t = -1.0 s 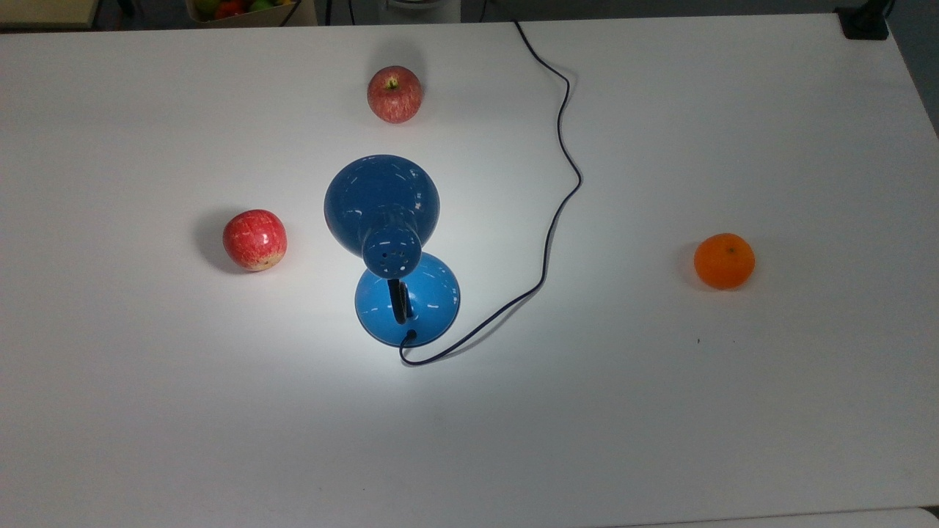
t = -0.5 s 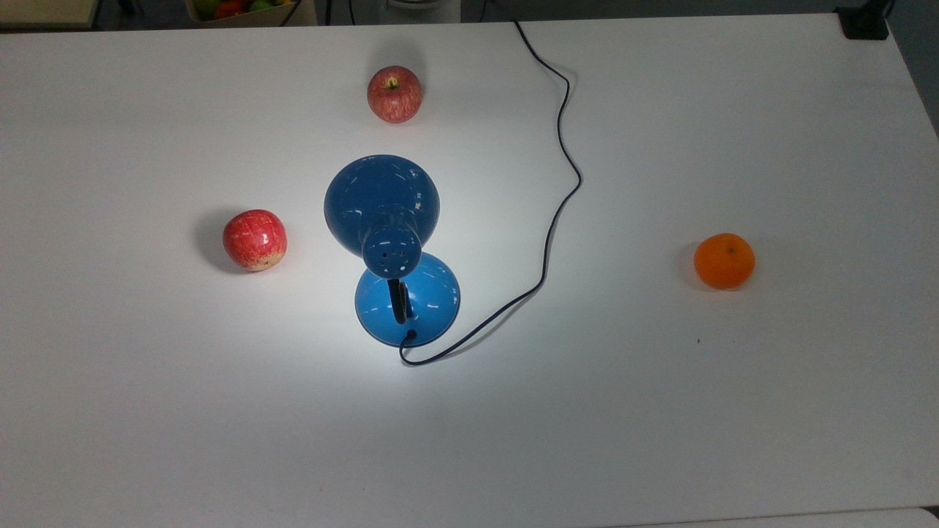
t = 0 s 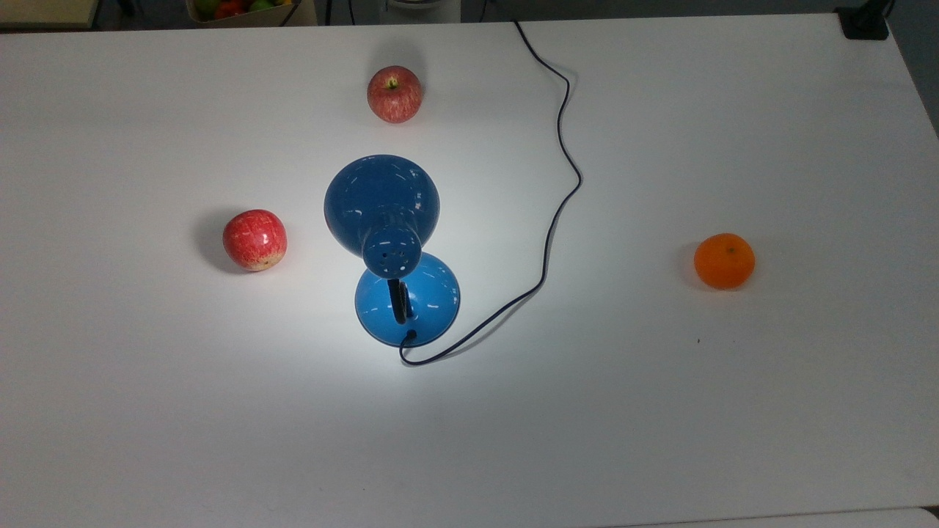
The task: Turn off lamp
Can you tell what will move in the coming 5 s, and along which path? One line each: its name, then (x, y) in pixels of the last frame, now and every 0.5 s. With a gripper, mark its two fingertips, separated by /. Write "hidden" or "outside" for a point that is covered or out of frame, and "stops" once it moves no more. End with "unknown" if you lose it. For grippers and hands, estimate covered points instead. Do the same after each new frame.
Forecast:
black robot gripper: outside outside (340, 34)/(349, 34) (355, 101)/(363, 101) (369, 181)/(376, 181) (383, 238)/(390, 238) (398, 264)/(405, 264) (398, 269)/(405, 269) (397, 269)/(405, 269) (393, 253)/(400, 253) (387, 199)/(394, 199)

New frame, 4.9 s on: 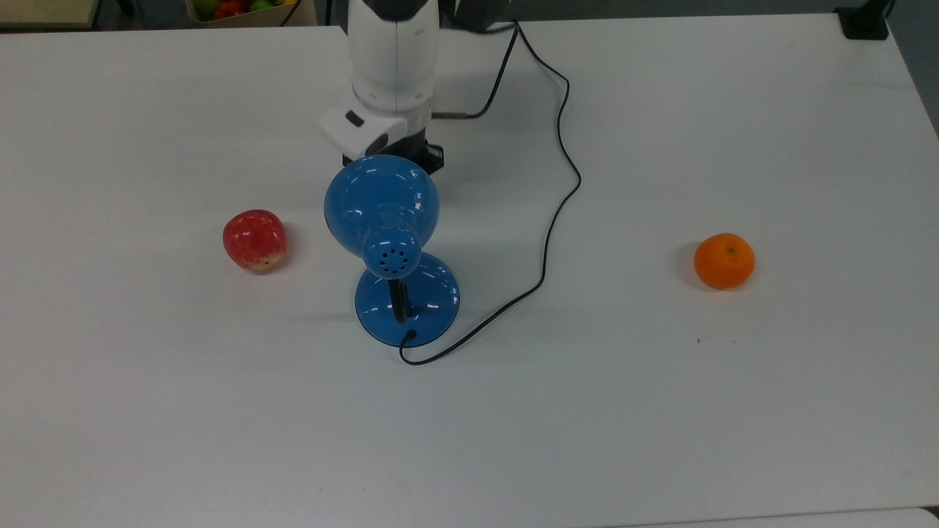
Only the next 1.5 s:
black robot gripper: (389, 213)/(396, 213) (375, 112)/(383, 112) (360, 46)/(367, 46) (323, 23)/(377, 28)

